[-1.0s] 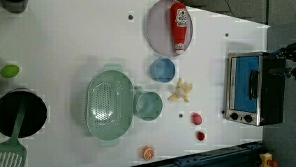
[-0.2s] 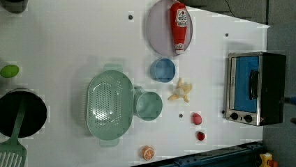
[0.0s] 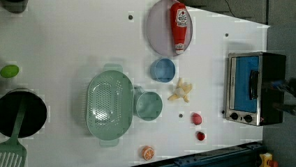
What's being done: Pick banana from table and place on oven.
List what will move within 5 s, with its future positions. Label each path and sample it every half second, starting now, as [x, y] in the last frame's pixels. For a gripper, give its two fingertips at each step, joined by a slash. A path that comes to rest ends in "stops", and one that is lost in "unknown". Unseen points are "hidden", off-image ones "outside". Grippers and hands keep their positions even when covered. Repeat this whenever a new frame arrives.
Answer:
peeled toy banana: [181, 91] [181, 91] [181, 91] [181, 91] [181, 92] [213, 87] [252, 82] [283, 79] [288, 86] [280, 95] [274, 84]
black robot gripper: [262, 86]/[272, 106] [212, 74]/[223, 90] [191, 84]/[202, 98] [177, 85]/[189, 97] [176, 89]/[183, 95] [209, 83]/[215, 91] [249, 75]/[255, 86] [281, 72]/[287, 84] [286, 80]/[292, 90] [278, 91]/[284, 98] [279, 81]/[288, 94]

